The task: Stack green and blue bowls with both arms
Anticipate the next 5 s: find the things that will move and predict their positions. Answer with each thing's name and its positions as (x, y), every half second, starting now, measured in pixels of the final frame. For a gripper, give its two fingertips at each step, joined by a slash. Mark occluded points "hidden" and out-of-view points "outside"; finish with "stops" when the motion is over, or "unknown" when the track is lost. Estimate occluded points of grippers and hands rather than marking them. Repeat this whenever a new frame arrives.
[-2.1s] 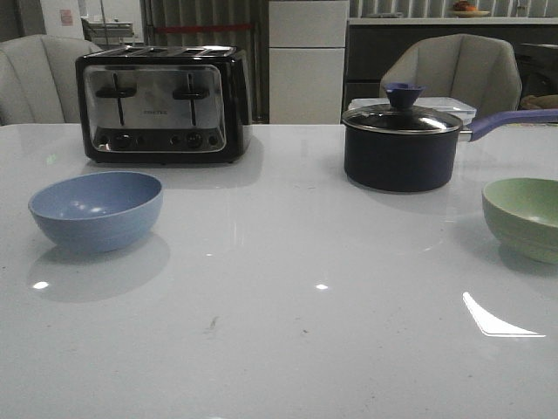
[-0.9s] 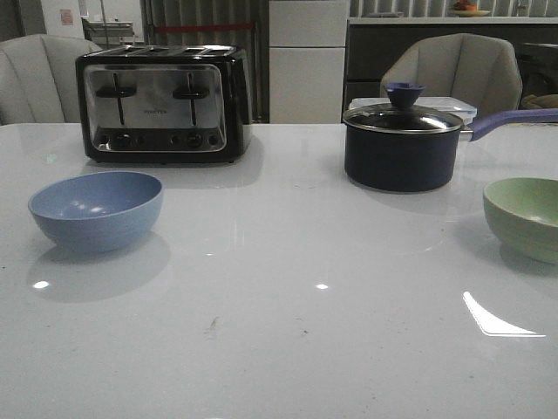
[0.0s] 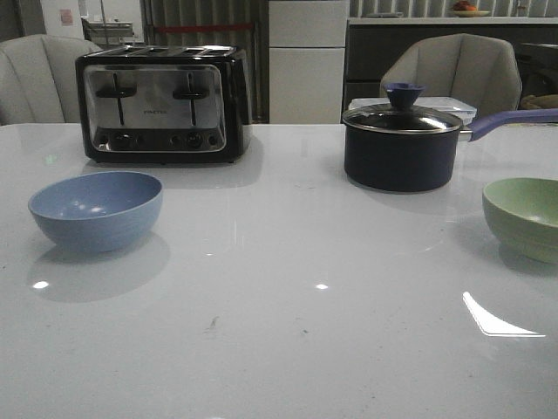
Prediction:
green bowl: (545, 221) (545, 221) (545, 221) (545, 221) (545, 221) (521, 198) (455, 188) (302, 264) (281, 280) stops
robot's right gripper: outside outside outside outside outside outside (495, 168)/(514, 169) (348, 254)/(365, 253) (321, 264)/(357, 260) (319, 97)/(359, 92) (505, 87)/(540, 78)

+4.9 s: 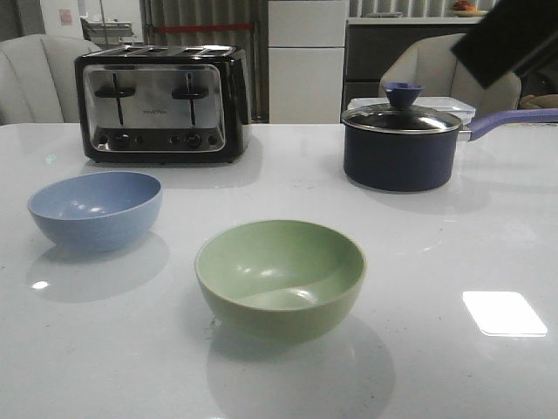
blue bowl: (96, 211) (96, 211) (96, 211) (96, 211) (99, 208) (116, 177) (201, 100) (285, 202) (274, 243) (276, 246) (277, 250)
robot's left gripper: outside outside outside/(56, 165) (40, 215)/(84, 217) (57, 215)/(68, 216) (64, 159)/(75, 160) (156, 92)/(166, 92) (232, 182)/(241, 184) (230, 217)/(239, 220) (230, 220)/(247, 225) (209, 141)/(243, 149)
robot's right gripper: (460, 80)/(497, 72) (547, 92)/outside stops

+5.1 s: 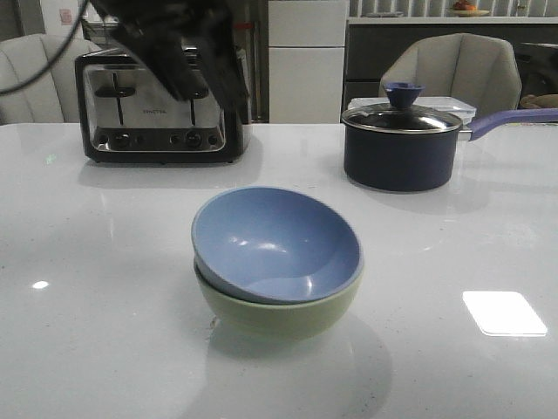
robot's left gripper: (199, 111)/(233, 118) outside outside outside outside outside outside outside outside stops
robot's right gripper: (548, 94)/outside (548, 94)/outside (555, 102)/outside outside outside stops

